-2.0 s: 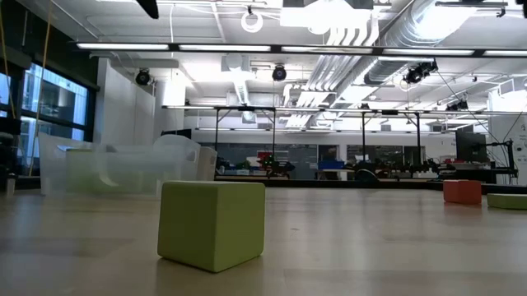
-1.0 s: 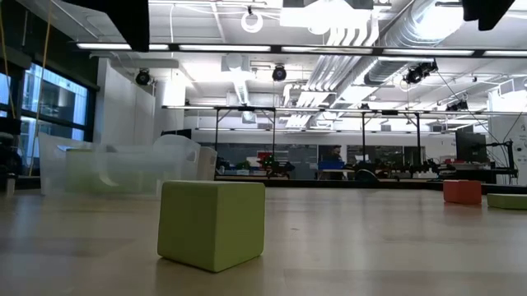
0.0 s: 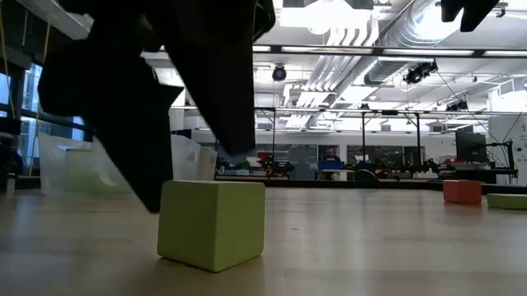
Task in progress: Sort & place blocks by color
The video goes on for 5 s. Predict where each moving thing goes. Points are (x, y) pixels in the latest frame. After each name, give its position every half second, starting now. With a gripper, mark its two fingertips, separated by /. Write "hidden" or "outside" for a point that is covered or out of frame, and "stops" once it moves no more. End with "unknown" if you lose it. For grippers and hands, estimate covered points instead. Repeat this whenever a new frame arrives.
green cube block: (212, 225) (212, 225) (204, 220) (197, 215) (189, 210) (191, 122) (184, 52) (150, 60) (149, 94) (148, 129) (149, 154)
robot's left gripper: (180, 207)/(240, 179) (192, 230)/(251, 214) (192, 241)/(248, 231) (199, 245)/(217, 246) (199, 237)/(201, 237) (216, 119)/(218, 117) (187, 54)/(188, 54) (151, 66)/(152, 66) (149, 109)/(150, 109) (162, 134)/(163, 134) (154, 154)/(156, 153)
robot's right gripper: (449, 24)/(467, 32) (448, 25)/(466, 32) (447, 25)/(466, 32) (445, 25)/(464, 32) (444, 24)/(464, 32) (435, 23)/(456, 32) (434, 22)/(455, 31) (420, 23)/(442, 32) (405, 39)/(425, 44) (406, 56)/(416, 59) (400, 65)/(405, 66)

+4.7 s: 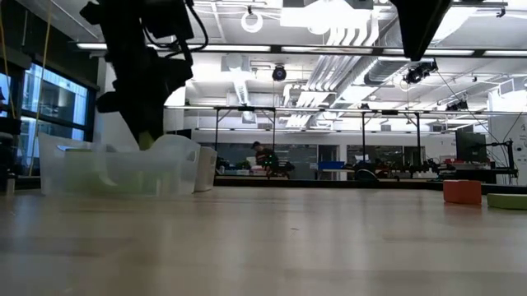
green cube block: (148, 143) (150, 161) (153, 173) (156, 178) stops
robot's left gripper: (157, 143)/(159, 143) (153, 160)/(155, 159) (153, 165)/(158, 164) (157, 156)/(170, 152) (172, 121)/(184, 117) (207, 78)/(217, 71) (214, 68)/(224, 60) stops
robot's right gripper: (411, 59)/(417, 62) (399, 66)/(404, 66) (403, 64)/(407, 65) (413, 57)/(416, 59) (427, 33)/(440, 39) (479, 81)/(501, 86) (463, 136)/(492, 143) (447, 158)/(476, 163) (456, 183)/(486, 183) (453, 195)/(479, 195) (460, 195)/(477, 195)

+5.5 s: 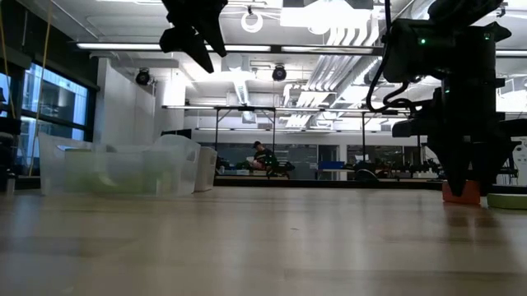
red hexagonal block: (461, 192) (454, 189) (433, 173) (392, 131) (351, 89) (309, 44) (284, 7) (280, 2) (274, 0) hidden hidden
robot's left gripper: (214, 68)/(223, 60) (214, 68)/(223, 60) (214, 68)/(224, 60) (215, 65)/(226, 54) (236, 45)/(243, 28) (244, 36)/(245, 20) (255, 17)/outside (261, 1)/outside (262, 1)/outside outside outside
robot's right gripper: (461, 195)/(478, 195) (457, 195)/(474, 195) (435, 180)/(449, 181) (399, 152)/(411, 155) (354, 105)/(364, 110) (314, 47)/(320, 57) (288, 5)/(291, 19) outside/(285, 12) outside outside outside

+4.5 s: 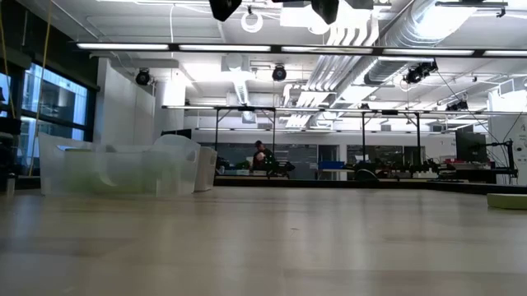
red hexagonal block: hidden hidden hidden hidden (263, 2) (255, 20) (247, 43) (231, 65) (196, 101) hidden hidden
robot's left gripper: outside outside outside outside outside (257, 16)/(257, 15) (249, 42)/(249, 41) (236, 60)/(236, 59) (198, 93)/(199, 93) (172, 130)/(173, 130) (173, 138)/(173, 138)
robot's right gripper: outside outside outside outside outside/(276, 9) outside/(291, 11) outside/(292, 21) (284, 5)/(294, 25) (285, 8)/(296, 27) (286, 11)/(297, 29) (287, 13)/(299, 30)

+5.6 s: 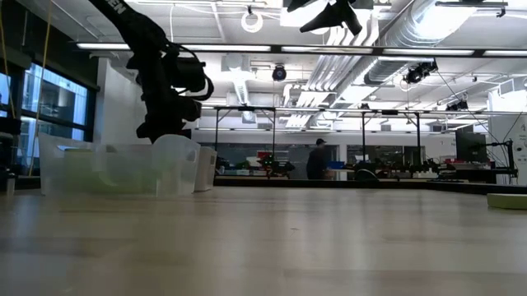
robot's left gripper: (172, 161)/(172, 160) (169, 161)/(173, 160) (168, 140)/(174, 138) (168, 91)/(173, 86) (158, 40)/(161, 27) (128, 6)/outside outside (42, 28)/outside (23, 86)/outside outside outside
robot's right gripper: (287, 13)/(299, 30) (289, 17)/(301, 34) (289, 16)/(301, 34) (290, 20)/(302, 36) (290, 20)/(302, 36) (289, 17)/(301, 35) (290, 18)/(301, 35) (299, 32)/(311, 48) (306, 40)/(319, 55) stops

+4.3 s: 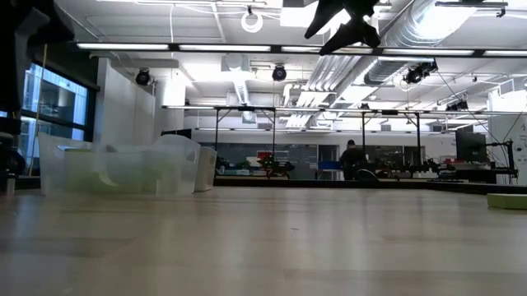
light blue block: hidden hidden hidden hidden hidden hidden hidden hidden (35, 151) (109, 95) (206, 4)
robot's left gripper: outside outside outside outside outside outside outside outside outside (88, 119)/(86, 118) (186, 5)/(185, 3)
robot's right gripper: (306, 39)/(319, 54) (306, 38)/(318, 54) (307, 39)/(319, 55) (307, 39)/(319, 55) (307, 39)/(319, 55) (307, 39)/(319, 55) (307, 38)/(319, 54) (307, 24)/(318, 46) outside/(326, 20) outside outside

